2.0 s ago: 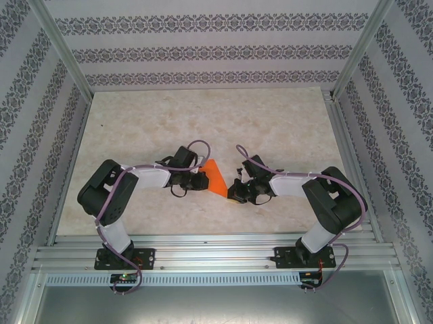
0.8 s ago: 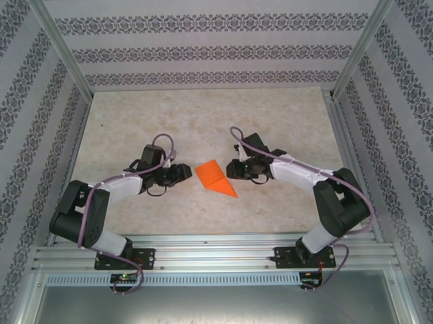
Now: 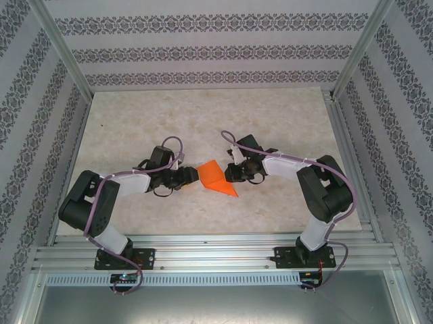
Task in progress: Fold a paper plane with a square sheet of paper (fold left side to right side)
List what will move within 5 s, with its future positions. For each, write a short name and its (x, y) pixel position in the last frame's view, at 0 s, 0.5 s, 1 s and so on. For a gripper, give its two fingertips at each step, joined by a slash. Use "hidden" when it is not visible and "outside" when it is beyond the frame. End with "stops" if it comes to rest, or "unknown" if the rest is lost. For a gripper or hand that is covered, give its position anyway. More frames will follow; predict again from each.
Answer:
robot's left gripper: (191, 183)/(199, 179) (199, 182)/(207, 177) (209, 181)/(213, 179) (210, 178)/(211, 177) (209, 177)/(210, 177) (210, 176)/(211, 176) (207, 178)/(212, 176) (192, 163)/(204, 158) (200, 180)/(209, 176) (207, 181)/(215, 178) (210, 181)/(218, 178)
robot's right gripper: (226, 179)/(227, 179) (228, 177)/(228, 177) (228, 177)/(228, 177) (231, 173)/(236, 172) (222, 192)/(229, 186) (220, 194)/(228, 186) (223, 190)/(226, 186) (226, 189)/(228, 188) (226, 189)/(228, 187) (224, 190)/(226, 189) (224, 192)/(226, 191)

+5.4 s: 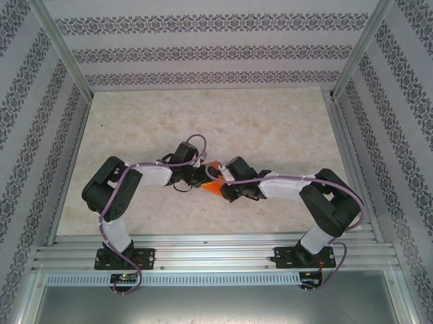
robot's left gripper: (211, 182)/(218, 179) (213, 181)/(220, 178) (213, 181)/(220, 178) (212, 181)/(220, 178) (213, 180)/(221, 177) (213, 180)/(221, 177) (212, 180)/(221, 177) (213, 180)/(220, 177) (212, 179)/(220, 177) (211, 180)/(216, 179) (221, 181)/(223, 180)

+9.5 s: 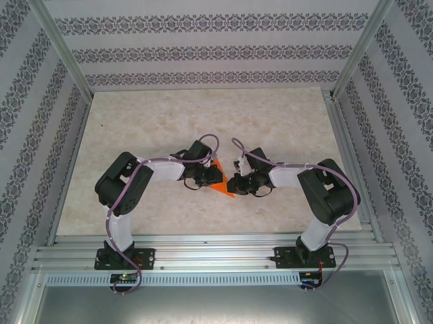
robot's left gripper: (219, 182)/(222, 182) (217, 181)/(221, 180) (211, 173)/(216, 172) (199, 165)/(204, 164) (194, 157)/(199, 156) (217, 176)/(222, 176) (217, 176)/(222, 176) (217, 176)/(222, 176) (217, 176)/(222, 176) (218, 176)/(223, 176) (208, 150)/(217, 148)
robot's right gripper: (227, 191)/(228, 192) (227, 192)/(229, 192) (228, 192)/(229, 192) (227, 192)/(229, 192) (228, 192)/(229, 193) (227, 192)/(229, 192) (227, 191)/(228, 191) (223, 188)/(224, 189) (233, 193)/(234, 194) (243, 197)/(245, 198) (234, 180)/(239, 181)

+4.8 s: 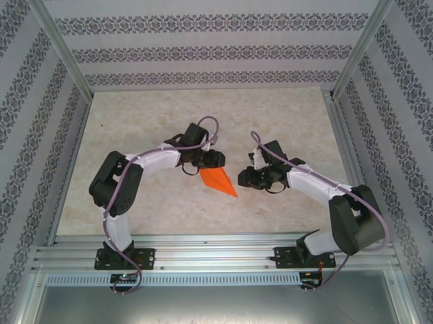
orange folded paper: (217, 177) (217, 177) (217, 176) (218, 164) (211, 160) (209, 156) (209, 152) (208, 148) (209, 148) (213, 149) (218, 156)
robot's left gripper: (216, 165)/(224, 164) (193, 173)/(203, 170) (190, 176)/(200, 174) (187, 164)/(198, 160) (199, 151)/(204, 147) (204, 147)/(204, 147) (204, 142)/(204, 142) (205, 139)/(205, 139) (205, 139)/(205, 139) (205, 140)/(206, 140) (166, 142)/(181, 139)
robot's right gripper: (238, 183)/(243, 184) (224, 175)/(229, 176) (221, 177)/(221, 177) (222, 165)/(222, 165) (216, 157)/(216, 157) (217, 157)/(218, 157) (225, 165)/(232, 164) (217, 168)/(220, 166) (221, 164)/(222, 164) (222, 165)/(222, 165) (230, 167)/(230, 167)

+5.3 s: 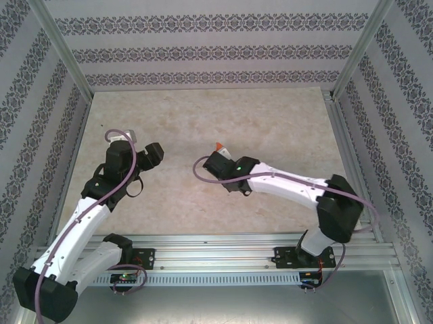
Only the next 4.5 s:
orange folded paper: (219, 165) (214, 165) (216, 167) (216, 167) (216, 168) (213, 171) (211, 172) (210, 172) (211, 175) (210, 180)
robot's left gripper: (140, 155)/(158, 148) (132, 166)/(149, 156) (157, 173)/(169, 165) (196, 162)/(206, 157) (207, 159)/(208, 158) (205, 161)/(206, 161) (206, 162)/(206, 162) (203, 162)/(203, 161) (202, 163)/(203, 163) (183, 161)/(194, 162)
robot's right gripper: (235, 173)/(235, 173) (219, 171)/(220, 170) (217, 166)/(231, 158) (247, 152)/(271, 147) (247, 156)/(263, 156) (233, 158)/(239, 159) (220, 160)/(224, 162) (217, 160)/(219, 160) (219, 162)/(219, 162) (220, 169)/(220, 169)

